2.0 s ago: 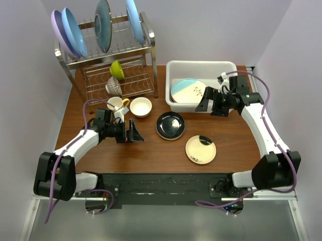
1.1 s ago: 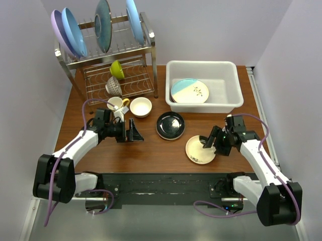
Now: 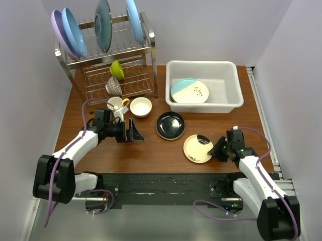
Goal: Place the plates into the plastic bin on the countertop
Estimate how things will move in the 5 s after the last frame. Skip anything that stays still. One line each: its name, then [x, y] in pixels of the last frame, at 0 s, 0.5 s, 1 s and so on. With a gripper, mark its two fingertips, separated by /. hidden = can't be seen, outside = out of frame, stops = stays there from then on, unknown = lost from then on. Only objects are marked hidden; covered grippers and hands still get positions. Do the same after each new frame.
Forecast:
cream plate with black patch: [198, 149] [197, 147] [197, 146] [198, 141] [197, 136] [195, 127] [192, 110] [190, 86] [191, 87] [189, 90] [188, 92]
robot's right gripper: [208, 153]/[211, 155] [208, 151]/[208, 151] [210, 151]/[210, 151] [212, 145]/[212, 145] [211, 140]/[211, 141] [209, 132]/[209, 132] [206, 115]/[206, 115] [203, 90]/[204, 90] [203, 92]/[203, 92] [200, 96]/[200, 96] [198, 95]/[200, 97]

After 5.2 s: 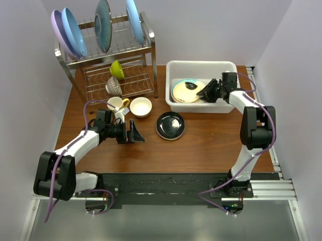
black plate: [171, 126] [171, 126] [171, 126] [171, 126] [171, 126] [171, 126] [170, 125] [170, 125] [169, 127] [169, 133] [169, 133]
cream plate with small motifs: [171, 127] [171, 127] [171, 127] [171, 127] [171, 127] [171, 127] [170, 126] [170, 126] [169, 129] [169, 134] [169, 134]
robot's left gripper: [134, 142]/[144, 140] [134, 141]/[144, 140] [135, 141]/[145, 139] [136, 136]/[146, 134] [141, 132]/[151, 130] [144, 131]/[154, 129] [145, 131]/[155, 129] [145, 132]/[155, 130] [146, 133]/[155, 131] [148, 133]/[157, 131] [151, 130]/[159, 129]
robot's right gripper: [197, 94]/[201, 98] [201, 86]/[206, 92] [201, 89]/[207, 95] [187, 113]/[194, 117] [184, 125]/[189, 128] [185, 128]/[189, 131] [182, 126]/[187, 128] [181, 126]/[182, 127] [179, 129]/[180, 130] [180, 136]/[186, 138] [181, 133]/[186, 134]

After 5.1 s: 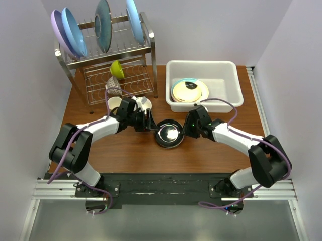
black plate: [169, 133] [169, 133] [169, 132] [169, 131] [169, 130] [162, 131] [155, 131] [148, 131] [149, 133] [150, 135] [151, 138]
clear pinkish glass plate: hidden hidden hidden hidden [168, 134] [167, 136] [166, 138] [164, 138] [173, 139] [180, 135] [179, 127]
cream plate with small motifs: [169, 134] [169, 134] [169, 133] [169, 132] [169, 131] [162, 132] [155, 132] [148, 132] [149, 134] [150, 137] [151, 138]
robot's left gripper: [150, 130]/[158, 128] [154, 131]/[161, 130] [155, 132]/[161, 131] [157, 132]/[158, 131] [156, 128]/[157, 127] [148, 130]/[149, 130] [142, 129]/[143, 129] [135, 130]/[136, 130] [134, 131]/[135, 131] [136, 135]/[137, 134] [137, 137]/[139, 136]
robot's right gripper: [181, 132]/[186, 134] [180, 132]/[184, 133] [180, 129]/[183, 130] [181, 131]/[185, 132] [181, 132]/[184, 133] [179, 135]/[183, 136] [178, 140]/[181, 141] [176, 138]/[176, 138] [183, 140]/[183, 140] [194, 136]/[194, 136] [193, 128]/[193, 128]

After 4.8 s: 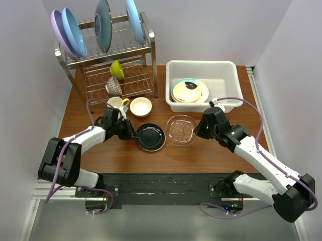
clear pinkish glass plate: [182, 130] [177, 121] [177, 102] [186, 92] [187, 88] [186, 90] stops
robot's left gripper: [137, 136]/[138, 136] [134, 138]/[142, 135] [131, 136]/[143, 132] [130, 135]/[143, 132] [130, 136]/[143, 133] [130, 136]/[143, 133] [130, 136]/[143, 133] [130, 135]/[143, 132] [133, 133]/[142, 131] [135, 137]/[142, 135] [138, 135]/[143, 134]
robot's right gripper: [195, 131]/[195, 131] [190, 122]/[190, 122] [190, 103]/[190, 103] [199, 93]/[199, 93] [198, 89]/[198, 89] [197, 92]/[197, 92] [194, 89]/[202, 93] [196, 84]/[206, 90] [187, 93]/[197, 98] [175, 119]/[185, 122] [171, 129]/[180, 131]

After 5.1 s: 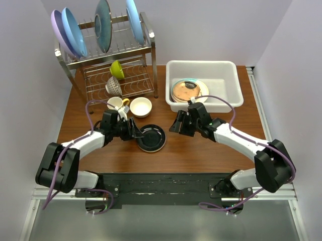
black plate: [151, 138] [151, 138] [151, 138] [151, 138] [153, 140] [157, 140] [158, 141] [159, 141] [161, 140] [165, 139] [170, 137]
robot's left gripper: [138, 137]/[143, 135] [143, 140]/[148, 139] [149, 141]/[153, 140] [149, 141]/[154, 140] [144, 139]/[153, 137] [144, 137]/[151, 136] [144, 140]/[150, 139] [146, 140]/[151, 139] [145, 138]/[151, 137] [143, 136]/[154, 135] [144, 135]/[155, 135]
robot's right gripper: [170, 130]/[179, 132] [166, 133]/[174, 135] [164, 139]/[170, 140] [163, 139]/[164, 139] [167, 138]/[167, 138] [170, 138]/[171, 138] [172, 140]/[172, 140] [168, 142]/[172, 143] [168, 139]/[168, 140] [174, 140]/[174, 140] [180, 138]/[180, 138]

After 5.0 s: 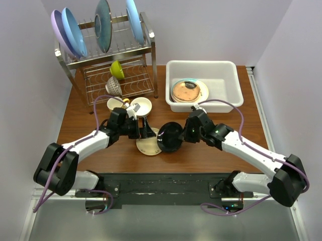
black plate: [170, 137] [170, 128] [176, 103] [182, 94] [185, 89] stops
robot's right gripper: [180, 138]/[180, 138] [181, 129]/[181, 129] [185, 106]/[186, 106] [192, 97]/[192, 97] [195, 91]/[196, 91] [196, 91]/[196, 91] [193, 90]/[193, 90] [193, 88]/[196, 90] [192, 90]/[199, 95] [197, 92]/[207, 96] [199, 98]/[210, 103]

